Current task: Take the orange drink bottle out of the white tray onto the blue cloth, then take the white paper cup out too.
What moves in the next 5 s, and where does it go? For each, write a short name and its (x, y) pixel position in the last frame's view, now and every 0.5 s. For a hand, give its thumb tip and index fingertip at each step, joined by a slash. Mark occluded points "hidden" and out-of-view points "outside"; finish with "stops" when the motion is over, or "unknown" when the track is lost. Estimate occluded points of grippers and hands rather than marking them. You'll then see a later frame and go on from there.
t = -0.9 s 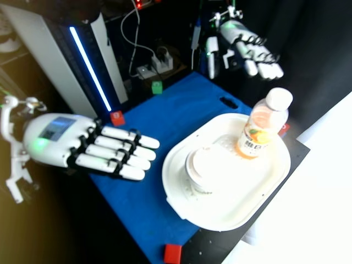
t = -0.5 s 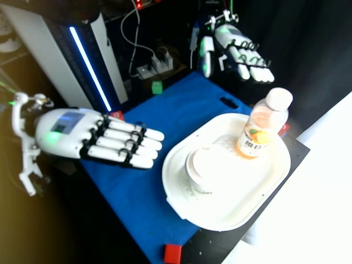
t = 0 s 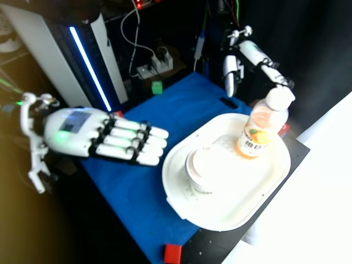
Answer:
orange drink bottle: (263, 124) (263, 124) (264, 126) (255, 124) (244, 87) (227, 77) (207, 85) (191, 91) stops
left robot hand: (125, 130)/(168, 134) (125, 130)/(167, 134) (126, 131)/(167, 135) (123, 134)/(165, 139) (123, 134)/(164, 140) (123, 135)/(164, 141) (123, 135)/(164, 142) (128, 136)/(169, 142) (150, 138)/(195, 138) (172, 139)/(221, 134) (183, 144)/(235, 143)
right robot hand: (230, 96)/(291, 98) (235, 112)/(306, 119) (237, 123)/(309, 136) (232, 127)/(269, 135) (219, 98)/(259, 104) (207, 89)/(242, 94) (194, 91)/(223, 99) (186, 91)/(211, 101) (196, 80)/(235, 86) (205, 68)/(258, 72) (209, 64)/(268, 66)

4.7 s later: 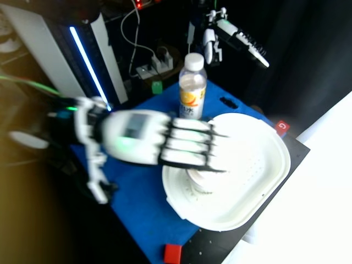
white paper cup: (206, 169) (206, 169) (206, 169) (205, 167) (199, 160) (173, 117) (148, 120) (144, 132) stops
left robot hand: (180, 140)/(231, 132) (185, 147)/(238, 150) (190, 155)/(245, 168) (192, 159)/(247, 178) (186, 148)/(233, 154) (159, 98)/(197, 83) (137, 105)/(172, 93) (137, 116)/(174, 110) (133, 109)/(173, 100) (114, 106)/(161, 93) (95, 102)/(148, 87)
right robot hand: (209, 63)/(268, 66) (208, 65)/(267, 67) (207, 66)/(267, 68) (207, 67)/(267, 68) (209, 68)/(267, 68) (211, 67)/(268, 66) (211, 67)/(269, 65) (212, 67)/(269, 64) (214, 66)/(270, 62) (216, 59)/(275, 57) (218, 51)/(280, 53)

